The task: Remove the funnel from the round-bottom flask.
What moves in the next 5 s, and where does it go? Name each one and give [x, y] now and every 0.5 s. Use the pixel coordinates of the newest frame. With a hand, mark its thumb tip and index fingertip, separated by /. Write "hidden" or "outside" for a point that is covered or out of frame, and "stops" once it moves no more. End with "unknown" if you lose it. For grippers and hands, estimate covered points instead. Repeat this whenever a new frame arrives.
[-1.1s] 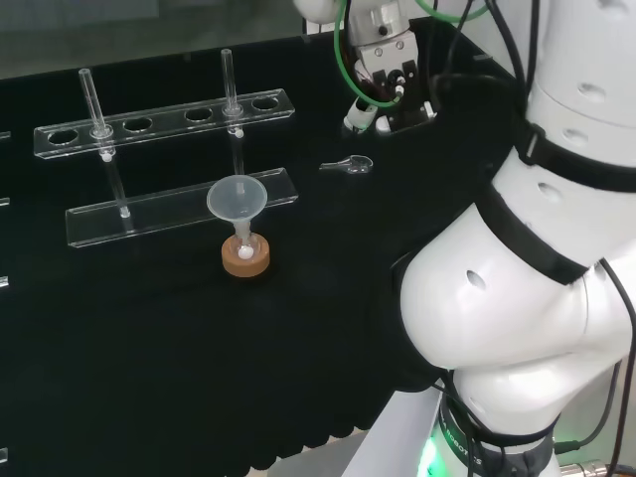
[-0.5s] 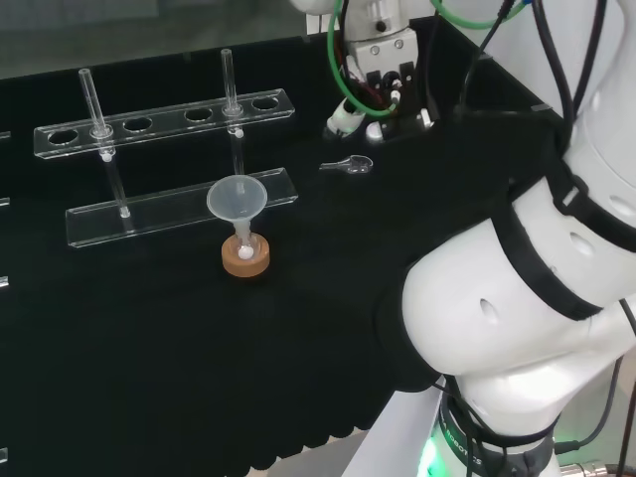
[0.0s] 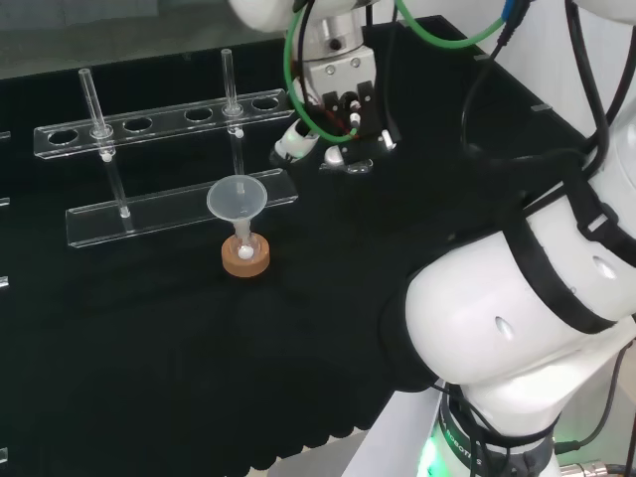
five-fingered robot hand: [277, 162]/[327, 166] [260, 183]/[309, 180] [242, 204]/[292, 193] [225, 225]/[274, 207] [225, 215]/[274, 198] [226, 205]/[273, 190] [222, 205]/[269, 189] [201, 234]/[256, 214] [202, 238]/[258, 219] [213, 224]/[267, 207] [214, 229]/[268, 213]

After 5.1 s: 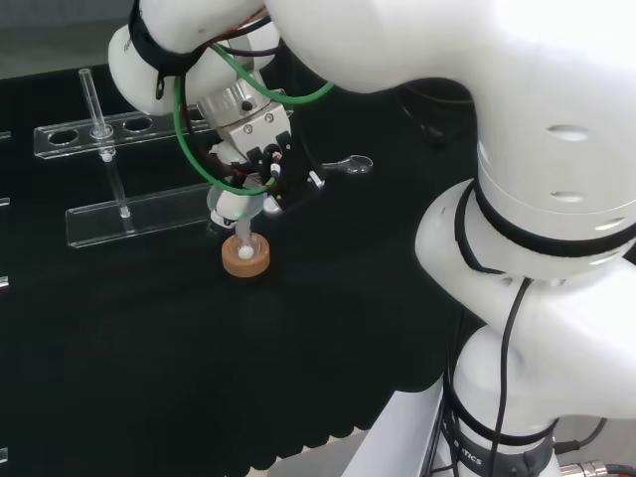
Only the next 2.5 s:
translucent plastic funnel: [237, 205] [237, 205] [242, 204] [248, 198] [245, 186] [247, 178]
five-fingered robot hand: [214, 231]/[267, 215] [215, 234]/[266, 218] [222, 237]/[268, 221] [226, 227]/[268, 217] [225, 212]/[267, 207] [230, 207]/[267, 198]

